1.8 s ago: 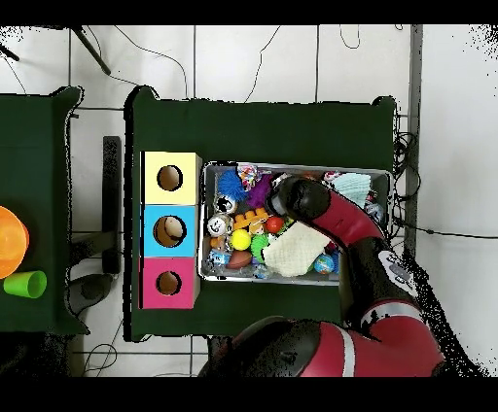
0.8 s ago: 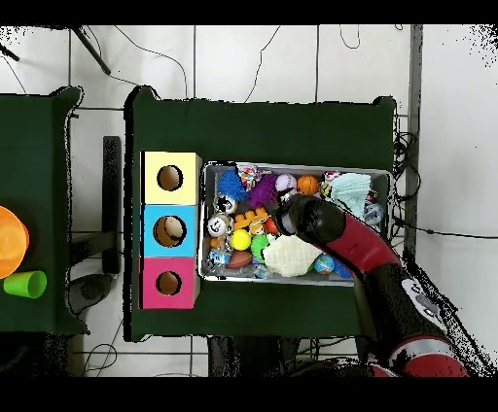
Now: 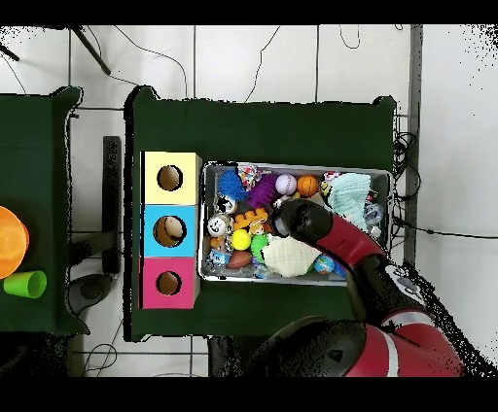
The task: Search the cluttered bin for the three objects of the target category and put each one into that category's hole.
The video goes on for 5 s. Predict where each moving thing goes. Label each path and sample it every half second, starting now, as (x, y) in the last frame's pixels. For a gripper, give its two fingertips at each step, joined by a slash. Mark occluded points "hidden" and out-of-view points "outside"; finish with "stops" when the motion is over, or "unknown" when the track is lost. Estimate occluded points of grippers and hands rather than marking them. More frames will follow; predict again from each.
gripper: (278, 205)/(286, 216) (279, 204)/(287, 215) (284, 206)/(292, 217) (284, 206)/(292, 217) (290, 215)/(290, 216) (290, 215)/(290, 215) (288, 214)/(288, 214) (281, 213)/(281, 213) (283, 207)/(283, 207) (283, 204)/(283, 204) (264, 204)/(264, 204)

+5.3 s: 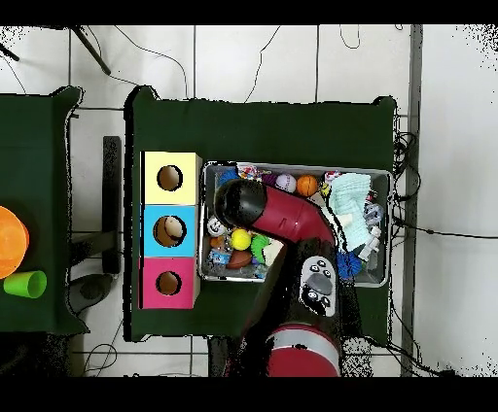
yellow plush duck: hidden hidden hidden hidden hidden hidden (199, 195) (208, 220) (196, 250) (181, 271) (160, 283)
gripper: (253, 201)/(253, 201) (246, 196)/(246, 196) (236, 197)/(236, 197) (218, 195)/(219, 196) (197, 193)/(197, 193) (179, 196)/(179, 196) (193, 200)/(194, 200) (205, 222)/(205, 222) (192, 254)/(192, 254) (182, 273)/(182, 274) (161, 285)/(161, 285)

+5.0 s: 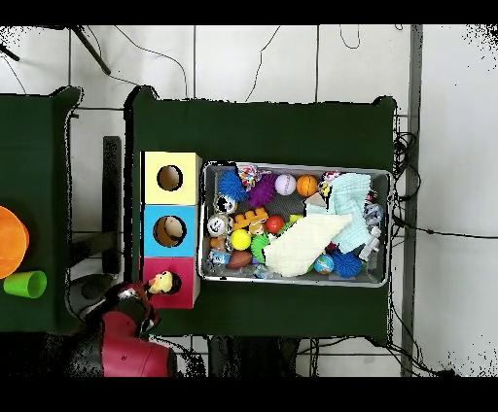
yellow plush duck: (160, 283) (135, 293) (133, 307) (126, 324) (119, 339) (109, 354) (99, 361) (82, 361) (82, 342) (93, 313) (111, 305)
gripper: (161, 285)/(161, 285) (135, 294)/(135, 294) (132, 306)/(133, 306) (127, 321)/(127, 322) (120, 335)/(120, 335) (110, 352)/(110, 352) (101, 361)/(101, 361) (85, 361)/(85, 361) (69, 352)/(70, 352) (88, 311)/(88, 311) (107, 302)/(107, 302)

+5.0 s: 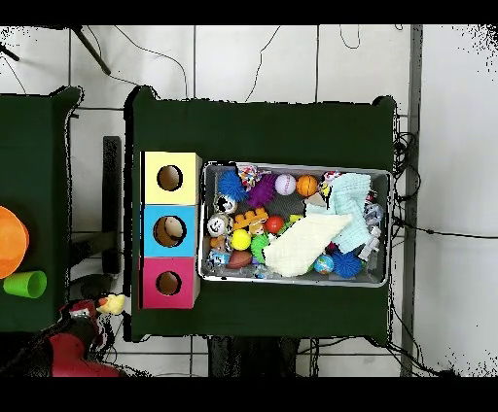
yellow plush duck: (111, 305) (112, 314) (124, 313) (140, 312) (151, 316) (157, 319) (163, 319) (169, 318) (170, 320) (167, 318) (167, 317)
gripper: (107, 302)/(107, 302) (105, 314)/(105, 314) (117, 314)/(117, 314) (134, 313)/(135, 313) (148, 321)/(148, 321) (153, 322)/(153, 322) (158, 320)/(158, 320) (163, 319)/(163, 320) (163, 324)/(163, 324) (160, 321)/(160, 322) (159, 319)/(159, 319)

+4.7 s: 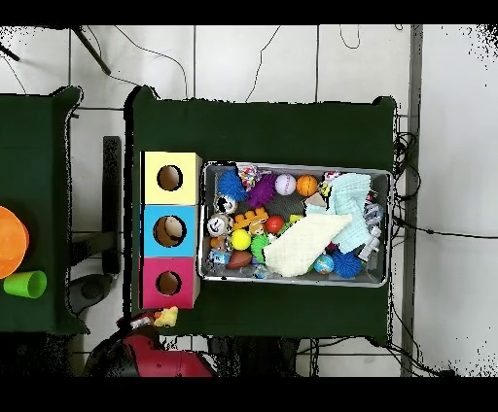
yellow plush duck: (167, 317) (167, 317) (165, 315) (163, 309) (167, 305) (167, 305) (168, 298) (169, 289) (169, 282) stops
gripper: (159, 319)/(160, 320) (159, 320)/(160, 321) (158, 320)/(158, 321) (155, 312)/(155, 312) (157, 310)/(157, 311) (157, 311)/(157, 311) (158, 306)/(158, 306) (160, 293)/(160, 294) (160, 285)/(160, 285) (162, 287)/(162, 288) (162, 288)/(162, 289)

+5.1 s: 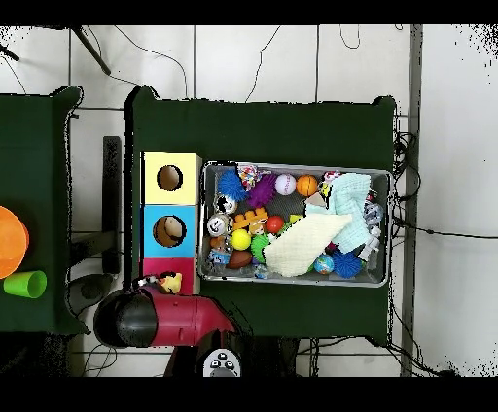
gripper: (162, 289)/(162, 289) (162, 288)/(162, 288) (163, 287)/(163, 287) (171, 284)/(171, 284) (171, 283)/(171, 283) (168, 280)/(168, 280) (168, 280)/(168, 280) (172, 275)/(172, 275) (171, 277)/(171, 278) (167, 282)/(167, 282) (163, 282)/(163, 282)

